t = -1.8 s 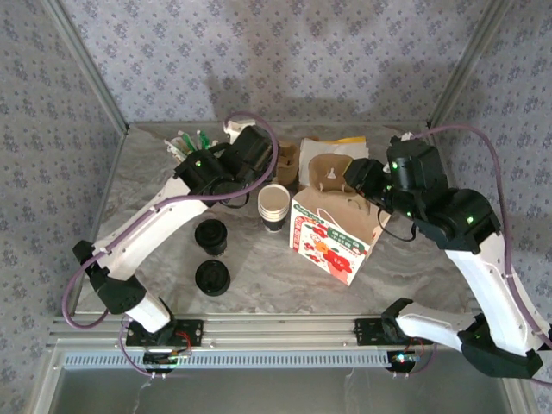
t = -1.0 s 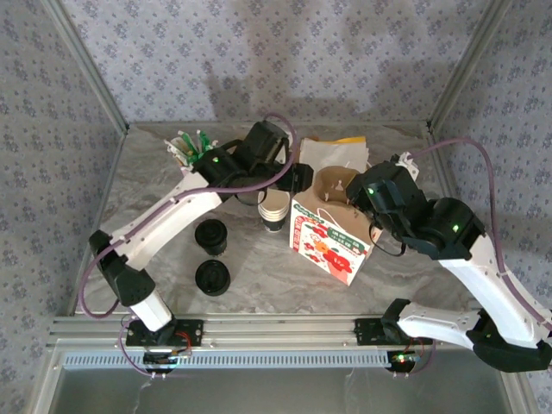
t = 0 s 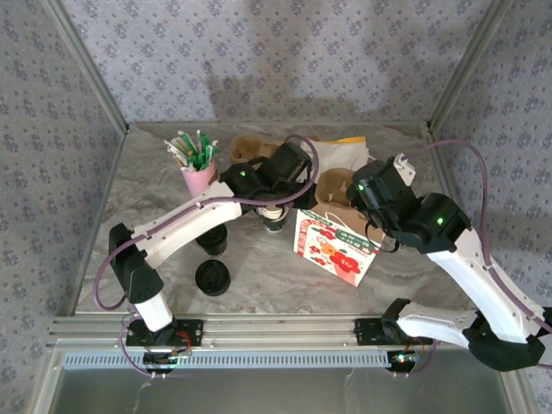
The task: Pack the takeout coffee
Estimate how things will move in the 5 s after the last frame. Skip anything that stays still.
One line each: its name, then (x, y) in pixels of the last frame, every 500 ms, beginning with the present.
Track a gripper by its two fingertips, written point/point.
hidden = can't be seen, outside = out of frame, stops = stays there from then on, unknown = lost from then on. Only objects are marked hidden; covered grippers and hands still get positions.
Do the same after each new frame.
printed paper bag: (339, 235) (340, 231) (341, 229) (342, 230) (343, 230) (343, 230) (341, 229) (339, 225) (336, 220) stops
brown pulp cup carrier: (344, 193) (349, 195) (352, 198) (353, 198) (351, 195) (354, 195) (354, 191) (350, 181) (349, 171) stops
robot's left gripper: (308, 195)/(314, 196) (304, 198)/(304, 198) (305, 202)/(305, 202) (302, 206)/(302, 206) (300, 208)/(300, 208) (299, 207)/(299, 207) (299, 208)/(302, 207) (298, 204)/(298, 204) (291, 198)/(291, 198) (294, 201)/(294, 201) (284, 203)/(296, 193)
robot's right gripper: (357, 186)/(367, 194) (364, 189)/(375, 196) (363, 192)/(374, 199) (364, 195)/(374, 202) (362, 190)/(371, 198) (365, 191)/(374, 198) (368, 189)/(377, 197) (360, 180)/(369, 188) (358, 170)/(366, 179) (362, 162)/(370, 171) (361, 164)/(369, 172)

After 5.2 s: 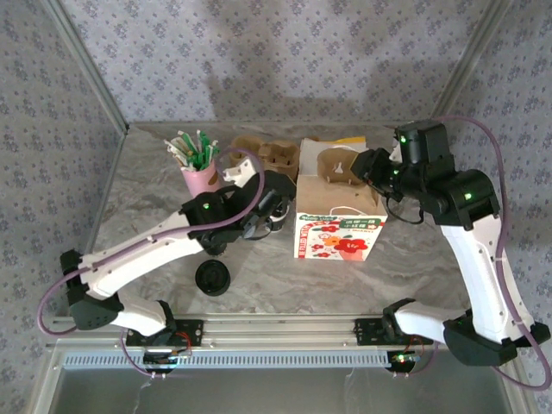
brown pulp cup carrier: (345, 168) (337, 175) (332, 182) (331, 190) (329, 198) (328, 202) (329, 202) (328, 205) (328, 212) (328, 215) hidden
robot's left gripper: (272, 194)/(286, 183) (251, 186)/(266, 176) (243, 192)/(259, 183) (243, 193)/(258, 184) (243, 192)/(258, 184) (243, 193)/(258, 184) (243, 193)/(258, 184) (244, 194)/(259, 186) (249, 197)/(264, 189) stops
robot's right gripper: (356, 166)/(366, 173) (350, 173)/(362, 178) (343, 174)/(356, 177) (344, 182)/(357, 185) (336, 189)/(349, 191) (336, 191)/(348, 193) (339, 190)/(351, 192) (338, 193)/(349, 196) (334, 205)/(346, 207) (331, 207)/(342, 209) (329, 207)/(340, 209)

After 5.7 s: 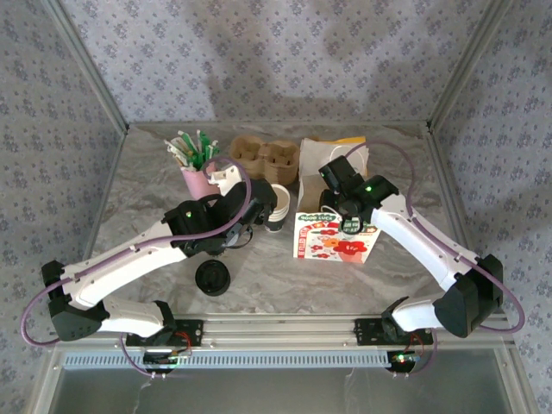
robot's left gripper: (251, 199)/(266, 191) (252, 198)/(268, 190) (252, 198)/(268, 190) (252, 198)/(268, 190) (253, 198)/(269, 189) (253, 197)/(270, 189) (247, 199)/(268, 192) (234, 198)/(269, 191) (231, 191)/(268, 192) (217, 186)/(251, 183) (241, 195)/(269, 198)
robot's right gripper: (327, 207)/(343, 209) (324, 206)/(349, 210) (322, 206)/(352, 210) (321, 204)/(354, 208) (322, 202)/(357, 206) (319, 199)/(355, 203) (331, 196)/(361, 197) (334, 197)/(362, 197) (332, 198)/(359, 197) (326, 192)/(353, 184) (353, 154)/(381, 145)

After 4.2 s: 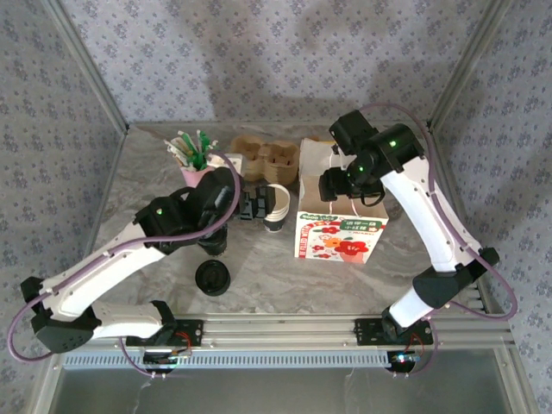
printed paper bag: (340, 219) (340, 219) (340, 219) (339, 220) (338, 221) (347, 219) (358, 216) (367, 219) stops
brown pulp cup carrier: hidden hidden hidden hidden (340, 233) (347, 229) (356, 224) (361, 226) stops
robot's left gripper: (230, 188)/(266, 190) (225, 188)/(254, 187) (249, 195)/(277, 199) (246, 194)/(275, 197) (248, 195)/(276, 199) (245, 199)/(274, 202) (246, 200)/(275, 204) (249, 202)/(278, 206) (225, 179)/(258, 188) (298, 160)/(330, 174) (342, 166)/(366, 178)
robot's right gripper: (329, 195)/(356, 193) (335, 184)/(361, 174) (344, 151)/(370, 141) (347, 166)/(356, 163) (360, 171)/(360, 171) (371, 172)/(372, 173) (377, 176)/(383, 181) (402, 168)/(426, 177) (354, 173)/(382, 178) (397, 176)/(424, 189) (399, 179)/(425, 192)

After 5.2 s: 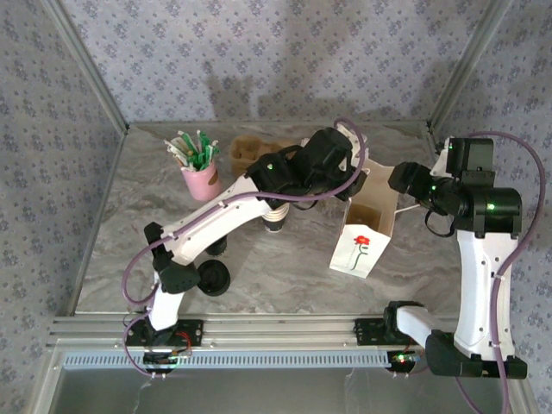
robot's left gripper: (347, 170)/(358, 176) (336, 183)/(336, 183) (331, 192)/(331, 192) (331, 166)/(350, 169) (340, 161)/(358, 171) (347, 170)/(351, 172) (334, 178)/(335, 179) (326, 181)/(326, 181) (326, 190)/(326, 190) (334, 188)/(334, 188) (332, 198)/(332, 198)
robot's right gripper: (397, 178)/(422, 191) (396, 183)/(421, 196) (395, 190)/(419, 203) stops

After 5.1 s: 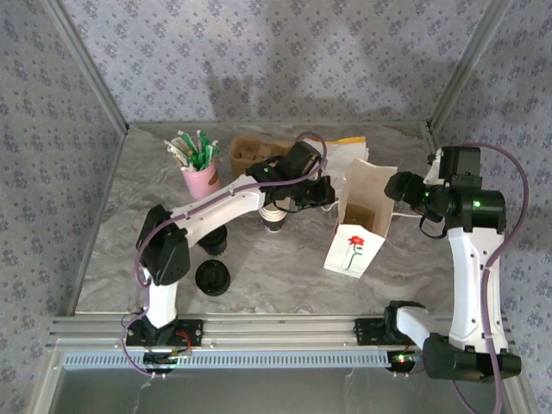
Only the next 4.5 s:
printed paper bag: (361, 218) (362, 218) (358, 219) (340, 217) (334, 216) stops
brown pulp cup carrier: (355, 225) (356, 225) (353, 225) (335, 223) (328, 223) (328, 223) (328, 223) hidden (328, 223) (328, 223)
robot's left gripper: (332, 200)/(332, 200) (330, 193)/(331, 193) (318, 186)/(318, 186) (306, 178)/(306, 178) (299, 181)/(299, 181) (286, 164)/(308, 161) (189, 155)/(225, 150) (118, 230)/(154, 216) (90, 247)/(125, 229) (88, 246)/(124, 229)
robot's right gripper: (392, 188)/(417, 201) (393, 184)/(417, 197) (391, 183)/(416, 196) (383, 176)/(408, 187) (381, 171)/(407, 181) (381, 141)/(408, 149) (329, 161)/(356, 155) (234, 211)/(263, 183) (188, 244)/(214, 218) (194, 238)/(223, 219)

